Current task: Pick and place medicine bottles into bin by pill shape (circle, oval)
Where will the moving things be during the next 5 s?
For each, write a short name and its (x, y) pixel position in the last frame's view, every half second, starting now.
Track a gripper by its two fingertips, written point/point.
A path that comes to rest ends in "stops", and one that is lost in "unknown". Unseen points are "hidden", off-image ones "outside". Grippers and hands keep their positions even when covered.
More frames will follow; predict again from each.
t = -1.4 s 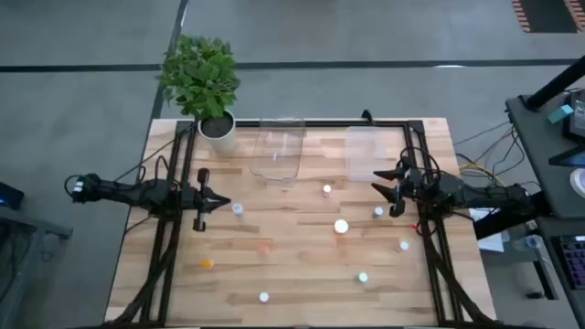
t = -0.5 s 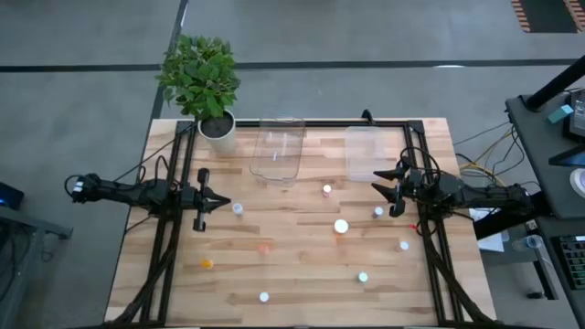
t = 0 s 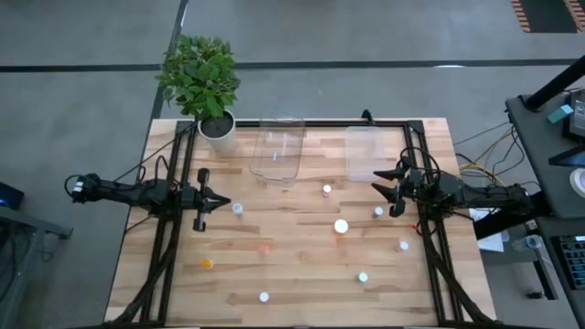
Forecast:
robot's left gripper: (232, 203)/(232, 203) (232, 204)/(232, 204) (232, 203)/(232, 203) (232, 204)/(232, 204) (232, 203)/(232, 203) (218, 190)/(218, 190) (212, 180)/(212, 180) (232, 171)/(232, 171) (258, 176)/(258, 176) (266, 180)/(266, 180) (262, 172)/(262, 172)
robot's right gripper: (368, 187)/(370, 176) (368, 187)/(370, 176) (368, 187)/(370, 176) (368, 187)/(370, 176) (368, 187)/(370, 176) (369, 185)/(370, 176) (374, 175)/(374, 166) (367, 168)/(369, 157) (348, 171)/(351, 159) (335, 179)/(338, 167) (333, 188)/(333, 178)

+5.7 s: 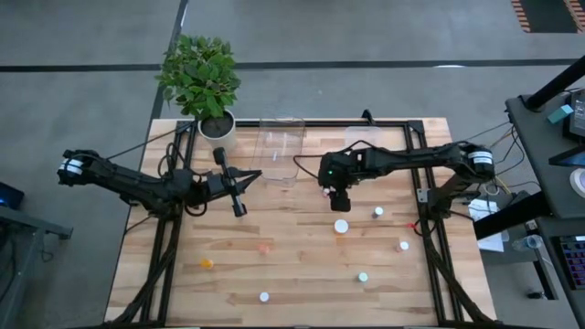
small pink bottle with white cap: (326, 191) (326, 191) (326, 191) (326, 191) hidden hidden hidden hidden hidden hidden (351, 143)
robot's right gripper: (327, 194)/(327, 182) (326, 193)/(326, 182) (326, 194)/(325, 184) (325, 191)/(325, 185) (336, 161)/(338, 155) (352, 138)/(355, 133) (352, 139)/(354, 134) (349, 139)/(352, 134) (349, 142)/(353, 136) (351, 140)/(355, 132) (350, 151)/(354, 143)

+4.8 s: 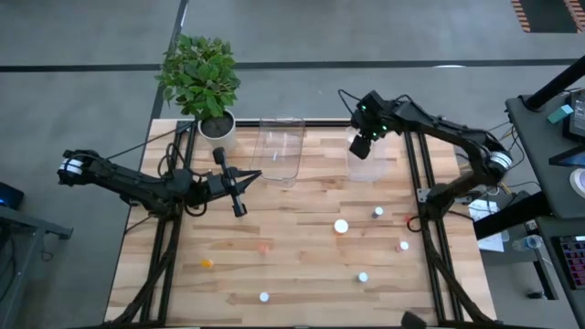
robot's left gripper: (262, 172)/(262, 172) (262, 173)/(262, 173) (273, 182)/(273, 182) (292, 186)/(292, 186) (266, 214)/(266, 214) (238, 214)/(238, 214) (236, 206)/(243, 208) (229, 205)/(244, 209) (232, 207)/(243, 211) (235, 208)/(241, 210) (280, 195)/(284, 200)
robot's right gripper: (354, 142)/(358, 134) (346, 167)/(348, 159) (348, 182)/(349, 174) (352, 183)/(353, 174) stops

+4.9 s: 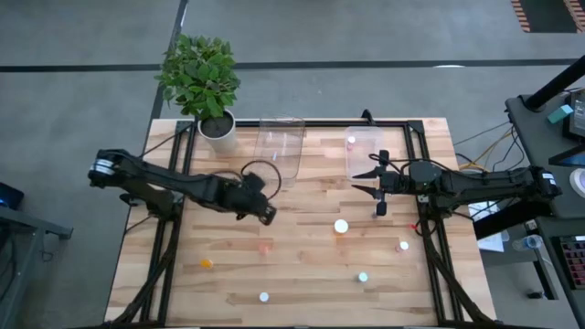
white medicine bottle: hidden (308, 209) (304, 194) (300, 175) (295, 156) hidden hidden hidden hidden hidden (284, 164)
robot's left gripper: (265, 199)/(270, 202) (301, 199)/(300, 206) (295, 227)/(290, 234) (308, 196)/(307, 203) (290, 154)/(294, 159) (288, 151)/(293, 156) (283, 143)/(287, 147) (281, 149)/(286, 153) (281, 157)/(286, 161) stops

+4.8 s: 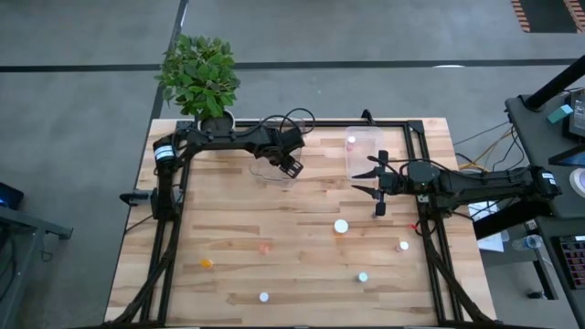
large amber bottle with white cap: (341, 228) (341, 228) (341, 228) (341, 228) (341, 228) (341, 228) (341, 228) (341, 228) (340, 227) (337, 224) (329, 220)
robot's left gripper: (281, 159)/(286, 164) (279, 158)/(288, 165) (286, 152)/(294, 161) (299, 188)/(299, 205) (297, 216)/(294, 233) (295, 218)/(291, 235) (295, 218)/(292, 235) (297, 218)/(293, 235) (297, 218)/(294, 235) (299, 215)/(296, 232) (307, 208)/(306, 224)
robot's right gripper: (351, 185)/(352, 178) (351, 185)/(352, 178) (351, 184)/(352, 177) (351, 190)/(351, 183) (359, 214)/(359, 208) (355, 226)/(354, 219) (351, 235)/(350, 219) (342, 237)/(341, 222) (337, 234)/(337, 224) (334, 228)/(334, 219) (325, 225)/(325, 216)

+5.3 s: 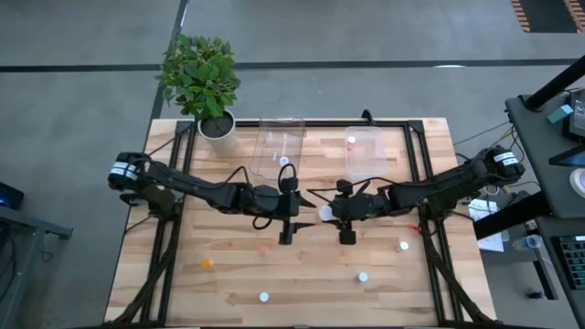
large amber bottle with white cap: (326, 216) (326, 212) (325, 210) (325, 210) (325, 207) (318, 190) (297, 154) (283, 133) stops
robot's left gripper: (316, 208)/(315, 223) (324, 201)/(324, 216) (325, 201)/(326, 216) (325, 202)/(326, 214) (325, 201)/(325, 212) (321, 186)/(322, 197) (298, 138)/(304, 147) (280, 127)/(288, 133) stops
robot's right gripper: (322, 220)/(322, 210) (322, 216)/(322, 207) (321, 215)/(321, 206) (321, 215)/(321, 206) (320, 218)/(321, 202) (325, 201)/(327, 185) (331, 191)/(334, 176) (328, 195)/(330, 180) stops

